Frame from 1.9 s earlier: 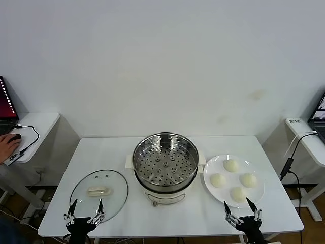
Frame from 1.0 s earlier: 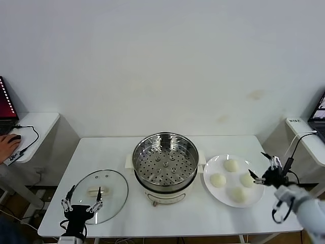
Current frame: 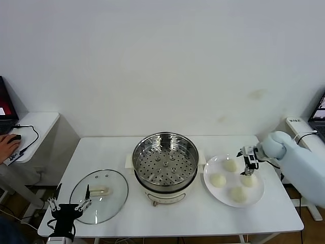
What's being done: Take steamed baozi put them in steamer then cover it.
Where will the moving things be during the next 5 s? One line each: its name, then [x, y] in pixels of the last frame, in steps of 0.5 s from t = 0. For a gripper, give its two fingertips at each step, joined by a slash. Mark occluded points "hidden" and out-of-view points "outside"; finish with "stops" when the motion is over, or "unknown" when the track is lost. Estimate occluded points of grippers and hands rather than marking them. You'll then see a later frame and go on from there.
white baozi: [231, 165] [231, 165] [231, 165] [230, 163] [231, 144] [202, 124] [173, 139] [163, 147] stops
robot's left gripper: [62, 183]/[89, 184] [55, 182]/[83, 183] [54, 182]/[82, 183] [54, 181]/[82, 181] [57, 178]/[85, 179] [54, 175]/[82, 176] [49, 177]/[78, 177] [47, 176]/[76, 176] [47, 175]/[77, 175] [47, 173]/[77, 173] [51, 169]/[80, 170]
robot's right gripper: [238, 158]/[240, 174] [234, 157]/[237, 172] [233, 160]/[235, 172] [232, 158]/[234, 169] [232, 138]/[234, 150] [202, 119]/[206, 132] [170, 134]/[178, 145] [158, 143]/[168, 150] [158, 142]/[171, 150] [161, 135]/[176, 148] [203, 133]/[212, 151]

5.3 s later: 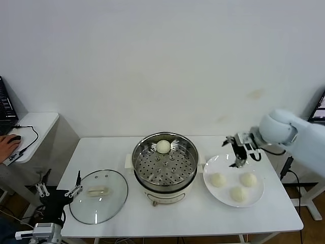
white baozi: [218, 180] [218, 180] [218, 180] [217, 179] [217, 167] [216, 141] [175, 139] [153, 153] [147, 159] stops
robot's left gripper: [51, 168]/[80, 170] [46, 169]/[75, 171] [43, 170]/[73, 172] [42, 171]/[72, 172] [39, 170]/[69, 171] [43, 167]/[73, 169] [39, 164]/[70, 166] [35, 165]/[66, 166] [36, 164]/[67, 166] [37, 162]/[68, 164] [43, 163]/[73, 165]
robot's right gripper: [223, 147]/[229, 166] [230, 167]/[235, 185] [220, 172]/[223, 189] [217, 175]/[219, 187] [219, 170]/[220, 180] [216, 139]/[218, 149] [177, 136]/[178, 147] [152, 149]/[152, 161] [147, 153]/[148, 168] [160, 143]/[163, 162] [203, 146]/[210, 166]

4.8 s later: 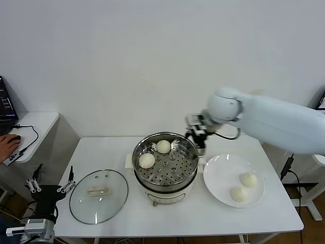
white baozi: [239, 194] [239, 194] [239, 194] [239, 194] [239, 192] [243, 184] [227, 155] [194, 144] [171, 160] [163, 170] [162, 173]
robot's left gripper: [41, 163]/[72, 165] [41, 164]/[72, 167] [42, 168]/[71, 170] [40, 169]/[70, 171] [40, 169]/[70, 171] [39, 167]/[69, 169] [40, 166]/[71, 168] [36, 168]/[67, 169] [33, 167]/[65, 168] [31, 168]/[63, 168] [31, 169]/[63, 169]
robot's right gripper: [185, 141]/[190, 160] [227, 160]/[233, 180] [244, 178]/[251, 197] [240, 184]/[246, 203] [237, 188]/[241, 202] [240, 180]/[243, 194] [234, 152]/[237, 166] [193, 135]/[198, 150] [166, 154]/[175, 167] [156, 166]/[169, 175] [156, 173]/[171, 179]

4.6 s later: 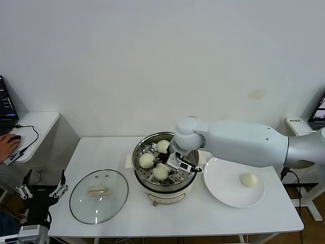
white baozi: [249, 179] [249, 179] [249, 179] [249, 179] [249, 179] [249, 179] [249, 179] [249, 178] [244, 169] [217, 146] [187, 144]
robot's left gripper: [31, 168]/[63, 168] [31, 169]/[63, 169] [31, 166]/[64, 167] [38, 164]/[69, 165] [43, 162]/[73, 165] [40, 165]/[71, 167] [38, 166]/[69, 169] [38, 167]/[69, 169] [38, 167]/[69, 169] [42, 167]/[72, 169] [44, 166]/[74, 168]
robot's right gripper: [155, 168]/[169, 176] [155, 173]/[171, 180] [155, 161]/[173, 171] [187, 141]/[197, 160] [229, 152]/[233, 171] [251, 165]/[254, 183] [250, 172]/[252, 189] [248, 173]/[250, 187] [250, 167]/[251, 180] [229, 136]/[230, 150] [185, 135]/[186, 150]

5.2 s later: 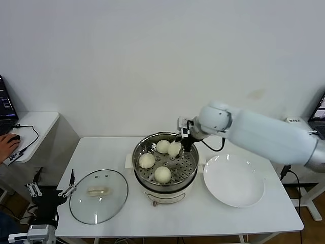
white baozi: [175, 149] [176, 157] stops
robot's left gripper: [43, 166]/[73, 168] [41, 167]/[72, 168] [41, 167]/[72, 168] [43, 165]/[73, 167] [47, 167]/[76, 169] [56, 173]/[77, 182] [81, 186]/[88, 200] [94, 181]/[98, 194] [96, 178]/[99, 191] [96, 172]/[99, 184] [97, 173]/[100, 181]
robot's right gripper: [178, 142]/[177, 157] [178, 151]/[177, 165] [179, 148]/[178, 166] [176, 138]/[172, 157] [185, 123]/[171, 139] [236, 133]/[215, 139] [267, 151]/[244, 152] [275, 160]/[251, 159] [278, 164]/[253, 163] [274, 167]/[249, 166] [271, 168]/[247, 167]

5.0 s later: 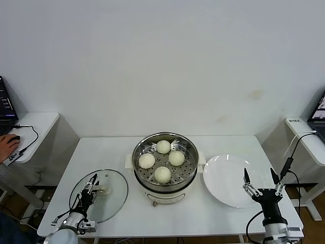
glass lid with cream handle: [99, 196] [92, 192] [75, 176] [103, 165] [130, 153] [153, 151] [163, 155] [165, 158] stops
robot's left gripper: [97, 173]/[100, 181] [93, 174]/[94, 176] [76, 159]/[76, 160] [80, 134]/[81, 135] [124, 128]/[124, 130] [153, 129]/[154, 130] [162, 133]/[162, 135] [164, 137]/[164, 138] [166, 137]/[166, 139] [168, 135]/[169, 145] [152, 137]/[158, 152]
robot's right gripper: [271, 168]/[247, 167] [270, 167]/[246, 166] [269, 168]/[245, 168] [269, 170]/[244, 170] [264, 172]/[240, 173] [257, 173]/[234, 175] [254, 173]/[231, 175] [251, 173]/[228, 175] stops

